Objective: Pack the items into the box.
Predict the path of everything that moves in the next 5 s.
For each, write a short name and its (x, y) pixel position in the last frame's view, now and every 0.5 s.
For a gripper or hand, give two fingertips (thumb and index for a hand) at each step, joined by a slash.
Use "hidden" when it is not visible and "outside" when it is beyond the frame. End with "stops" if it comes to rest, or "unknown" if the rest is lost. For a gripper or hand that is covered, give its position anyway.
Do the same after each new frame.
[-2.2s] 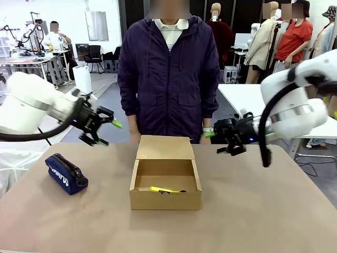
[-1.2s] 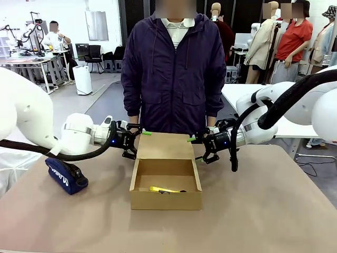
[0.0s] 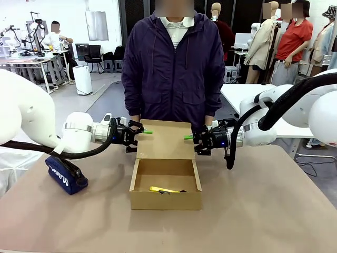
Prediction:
brown cardboard box with hinged lid: (166, 166) (166, 163) (166, 161) (166, 161) (166, 161) (166, 163) (166, 167) (166, 172) (166, 174) (166, 174) (166, 182)
robot's left gripper: (152, 133)/(151, 145) (148, 127)/(148, 139) (144, 113)/(145, 125) (144, 116)/(145, 128) (144, 115)/(145, 125) (140, 118)/(144, 124) (137, 131)/(142, 132) (138, 143)/(142, 140) (139, 146)/(142, 142) (132, 145)/(138, 140) (114, 129)/(116, 122)
robot's right gripper: (187, 148)/(185, 138) (186, 140)/(185, 130) (190, 134)/(189, 124) (191, 135)/(190, 125) (190, 133)/(190, 124) (189, 124)/(190, 120) (188, 129)/(190, 128) (187, 139)/(191, 139) (187, 143)/(191, 144) (193, 146)/(199, 148) (211, 142)/(216, 144)

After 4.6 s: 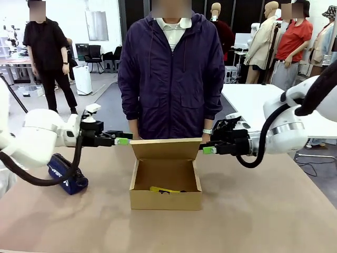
brown cardboard box with hinged lid: (166, 174) (166, 184) stops
hand on the left: (141, 144)/(137, 151) (141, 144)/(137, 151) (141, 144)/(137, 151) (141, 144)/(138, 151) (142, 144)/(138, 151) (143, 145)/(139, 151) (145, 145)/(141, 151) (146, 140)/(143, 146) (148, 132)/(145, 138) (147, 152)/(145, 158) (146, 179)/(144, 186)
hand on the right: (200, 147)/(203, 153) (199, 147)/(202, 153) (199, 147)/(202, 153) (199, 147)/(202, 153) (199, 147)/(203, 153) (201, 147)/(204, 153) (203, 147)/(206, 153) (200, 142)/(202, 148) (191, 134)/(192, 140) (188, 153)/(189, 160) (186, 179)/(187, 186)
robot's left gripper: (129, 143)/(134, 137) (115, 127)/(117, 120) (141, 144)/(141, 135) (144, 168)/(148, 155) (148, 173)/(150, 160) (135, 144)/(138, 134) (95, 124)/(101, 129) (68, 109)/(73, 126) (71, 108)/(76, 123) stops
robot's right gripper: (197, 147)/(203, 150) (210, 139)/(215, 141) (184, 153)/(185, 160) (180, 165)/(181, 173) (180, 167)/(181, 176) (194, 143)/(193, 148) (235, 133)/(234, 121) (272, 140)/(273, 121) (268, 139)/(269, 120) stops

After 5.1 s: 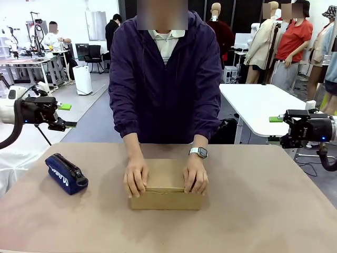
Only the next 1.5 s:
hand on the left: (145, 184)/(144, 192) (142, 172)/(140, 179) (138, 159)/(136, 166) (135, 147)/(132, 153)
hand on the right: (185, 184)/(186, 192) (190, 172)/(192, 179) (196, 160)/(198, 167) (201, 148)/(204, 154)

